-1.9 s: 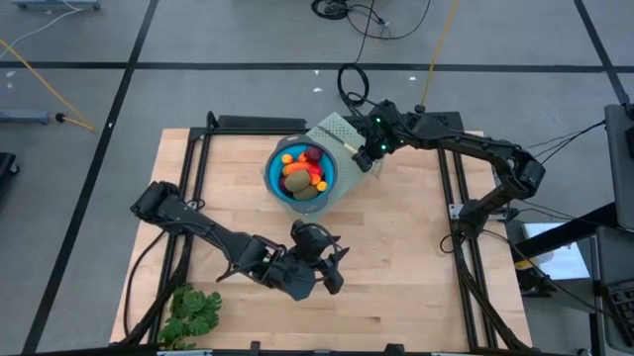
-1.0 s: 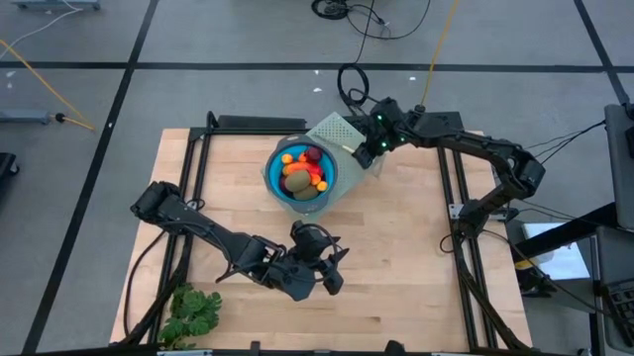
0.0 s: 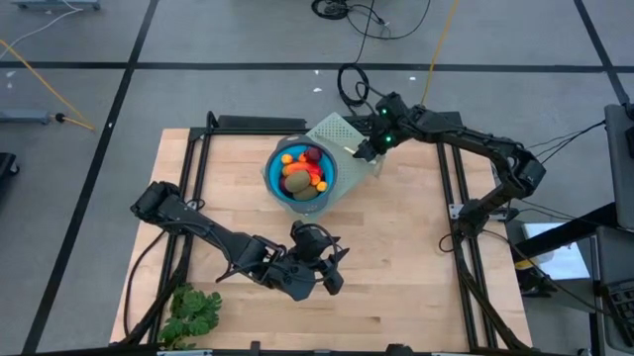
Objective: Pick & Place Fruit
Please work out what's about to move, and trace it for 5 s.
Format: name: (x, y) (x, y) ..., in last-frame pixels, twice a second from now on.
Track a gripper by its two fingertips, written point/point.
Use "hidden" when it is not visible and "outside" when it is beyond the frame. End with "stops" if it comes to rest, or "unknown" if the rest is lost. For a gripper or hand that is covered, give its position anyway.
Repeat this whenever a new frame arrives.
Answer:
right gripper: (352, 156)/(355, 155) (353, 155)/(355, 154) (352, 154)/(354, 153) (352, 153)/(354, 151) (351, 152)/(352, 150) (348, 152)/(349, 150) (345, 152)/(346, 149) (342, 152)/(343, 150) (343, 152)/(344, 149) (345, 149)/(346, 146) (344, 147)/(346, 144)

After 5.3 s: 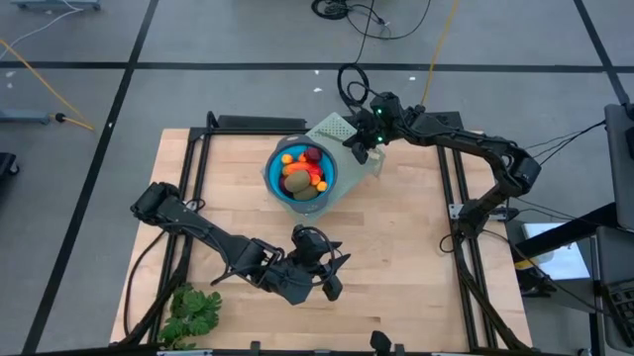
left gripper: (343, 242)/(351, 254) (343, 241)/(351, 253) (343, 241)/(351, 253) (344, 241)/(352, 252) (345, 241)/(353, 252) (347, 242)/(355, 254) (349, 246)/(356, 259) (349, 251)/(357, 264) (348, 252)/(355, 265) (346, 253)/(354, 266) (340, 255)/(347, 267)
right gripper: (342, 144)/(344, 141) (343, 142)/(346, 135) (342, 143)/(344, 137) (341, 144)/(343, 139) (340, 144)/(342, 141) (340, 145)/(342, 142) (339, 144)/(341, 141) (338, 144)/(340, 141) (354, 150)/(355, 147) (370, 155)/(371, 153) (378, 160)/(379, 158)

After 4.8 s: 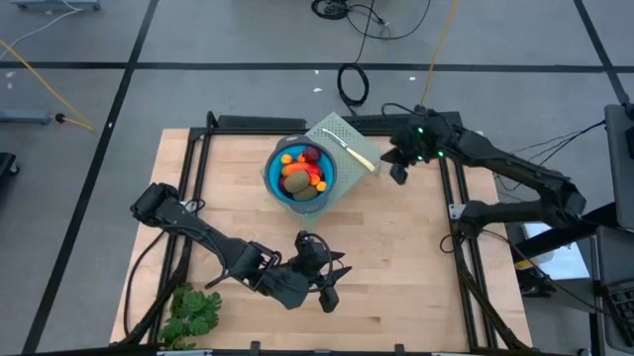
left gripper: (346, 254)/(353, 267) (332, 255)/(337, 268) (318, 256)/(322, 269) (300, 252)/(303, 264) (287, 240)/(289, 252) (276, 230)/(275, 242) (271, 220)/(270, 232) (265, 210)/(264, 221) (261, 206)/(260, 217) (254, 205)/(253, 216) (249, 201)/(249, 212)
right gripper: (379, 158)/(380, 156) (376, 163)/(377, 161) (373, 167)/(374, 165) (369, 169)/(369, 167) (374, 171)/(375, 169) (388, 175)/(389, 173) (393, 178)/(394, 176) (397, 181)/(398, 179) (401, 186)/(402, 184) (409, 187)/(409, 185) (407, 188)/(407, 186)

